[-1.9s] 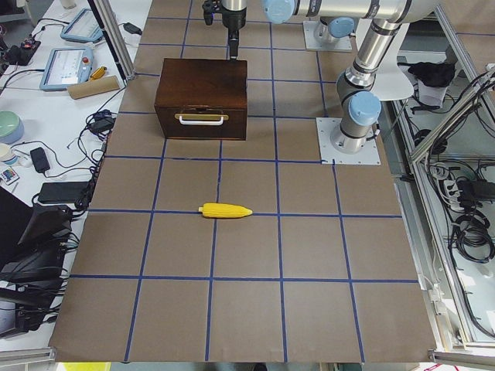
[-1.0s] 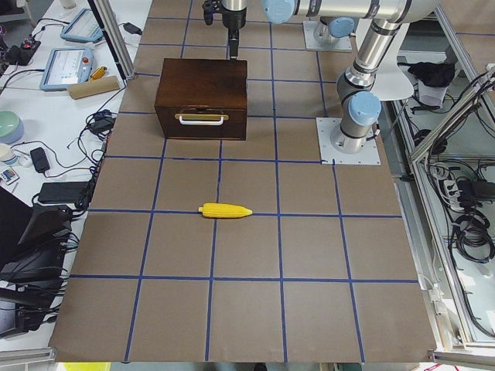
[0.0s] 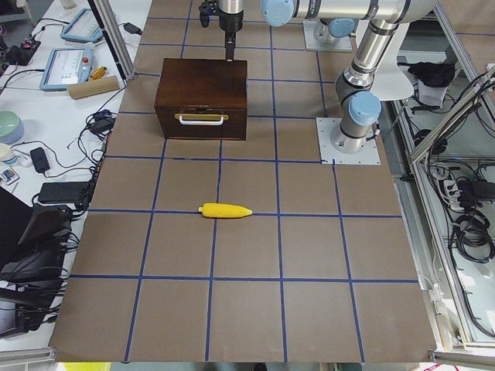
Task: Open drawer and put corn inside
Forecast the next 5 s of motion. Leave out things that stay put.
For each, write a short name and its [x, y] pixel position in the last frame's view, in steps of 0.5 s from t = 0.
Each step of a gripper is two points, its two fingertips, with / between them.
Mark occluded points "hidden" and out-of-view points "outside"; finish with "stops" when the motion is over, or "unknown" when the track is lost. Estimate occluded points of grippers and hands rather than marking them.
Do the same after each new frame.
robot gripper: [230, 62]/[230, 58] [219, 103]/[219, 99] [212, 126]/[212, 121] [208, 138]/[208, 133] [203, 150]/[203, 146] [200, 151]/[200, 146] [197, 150]/[197, 146] [195, 150]/[195, 145] [195, 150]/[195, 146] [196, 151]/[196, 147] [197, 154]/[197, 150]

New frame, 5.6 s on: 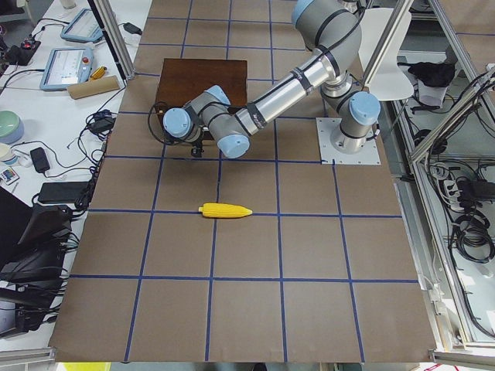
wooden drawer with white handle: [202, 113] [201, 116] [201, 118] [201, 122] [201, 126] [200, 129] stops
robot gripper: [197, 157]/[197, 152] [198, 160]/[198, 156] [199, 164]/[199, 159] [201, 168]/[201, 163] [202, 172]/[202, 168] [203, 176]/[203, 172] [204, 179]/[204, 174] [206, 177]/[206, 172] [209, 175]/[209, 171] [210, 178]/[210, 173] [209, 193]/[209, 187]

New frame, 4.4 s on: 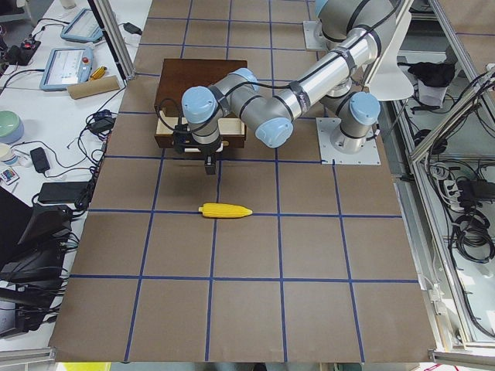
yellow corn cob: [225, 210] [225, 210] [225, 210] [225, 210] [225, 210] [225, 210] [224, 212] [221, 188] [219, 165] [215, 146] [212, 128]
robot gripper: [210, 174]/[210, 169] [209, 189]/[209, 183] [208, 205]/[208, 198] [208, 217]/[208, 208] [210, 220]/[210, 211] [211, 223]/[211, 213] [210, 221]/[210, 213] [208, 200]/[208, 191] [205, 178]/[205, 169] [202, 160]/[202, 151] [200, 143]/[200, 133]

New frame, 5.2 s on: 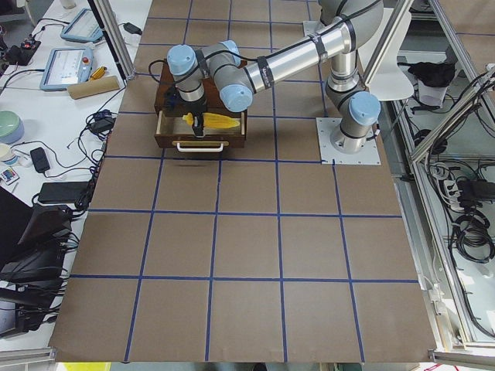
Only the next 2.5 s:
yellow corn cob: [210, 121] [210, 125] [209, 128] stops
robot gripper: [199, 136]/[199, 127] [202, 126]/[202, 117] [204, 117]/[204, 108] [209, 105]/[209, 97] [218, 88]/[218, 80] [226, 70]/[226, 63]

